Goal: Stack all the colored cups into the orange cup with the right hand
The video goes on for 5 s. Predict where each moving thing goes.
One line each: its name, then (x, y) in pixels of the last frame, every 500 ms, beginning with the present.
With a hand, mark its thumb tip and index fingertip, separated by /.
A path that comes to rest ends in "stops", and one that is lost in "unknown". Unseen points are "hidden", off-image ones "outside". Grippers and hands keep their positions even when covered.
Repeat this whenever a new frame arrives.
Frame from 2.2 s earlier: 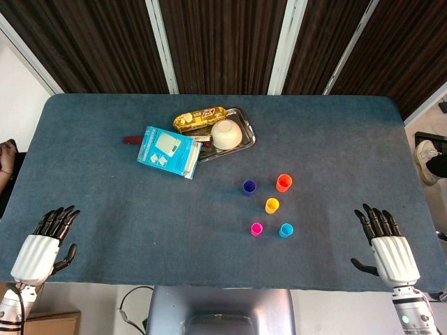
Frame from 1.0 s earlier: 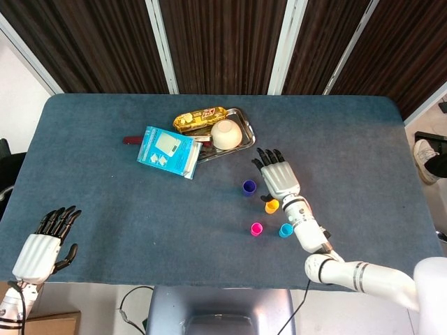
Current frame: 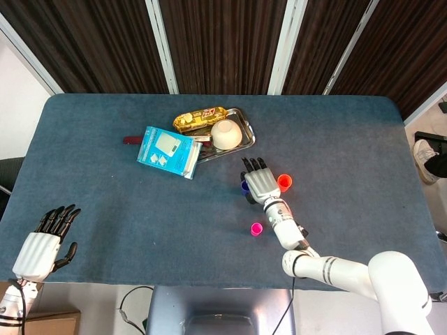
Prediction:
dark blue cup: (248, 188) (253, 182) (292, 168) (289, 176) (284, 181) (284, 182) (284, 182) (284, 182) (284, 182) (284, 182) hidden
yellow cup: hidden hidden (272, 206) (272, 206) (272, 206) (272, 206) (272, 206) (275, 195) (279, 178) (290, 174) (286, 180)
right robot hand: (247, 195)/(242, 179) (252, 189)/(249, 173) (291, 175)/(289, 161) (288, 184)/(285, 169) (285, 191)/(278, 165) (284, 208)/(271, 178) (279, 215)/(268, 194) (278, 202)/(271, 187) (281, 185)/(278, 170) (291, 181)/(288, 167) (288, 187)/(283, 167)

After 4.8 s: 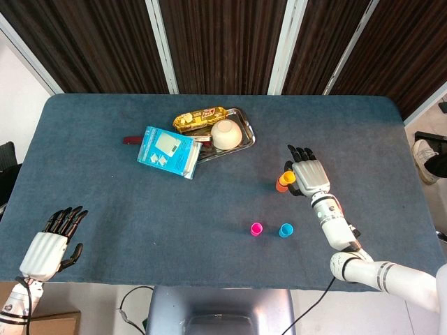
light blue cup: (286, 230) (286, 230) (286, 230) (286, 230) (286, 230) (286, 219) (287, 183) (287, 175) (284, 179) stops
right robot hand: (288, 185)/(286, 171) (287, 191)/(279, 161) (294, 242)/(277, 212) (291, 239)/(279, 220) (287, 237)/(280, 224) (286, 225)/(281, 212) (286, 190)/(283, 176) (287, 181)/(285, 167) (284, 192)/(278, 169) (265, 221)/(251, 189) (257, 236)/(243, 213)

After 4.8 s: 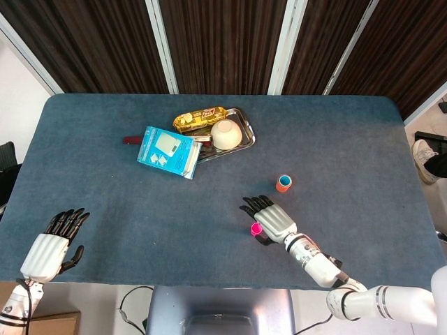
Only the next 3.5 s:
pink cup: (256, 229) (256, 229) (257, 229) (260, 200) (277, 185) (287, 179) stops
right robot hand: (256, 236)/(240, 207) (257, 237)/(247, 221) (257, 235)/(251, 223) (259, 207)/(255, 195) (276, 192)/(273, 180) (286, 185)/(282, 168) (297, 198)/(292, 168) (315, 214)/(312, 172)

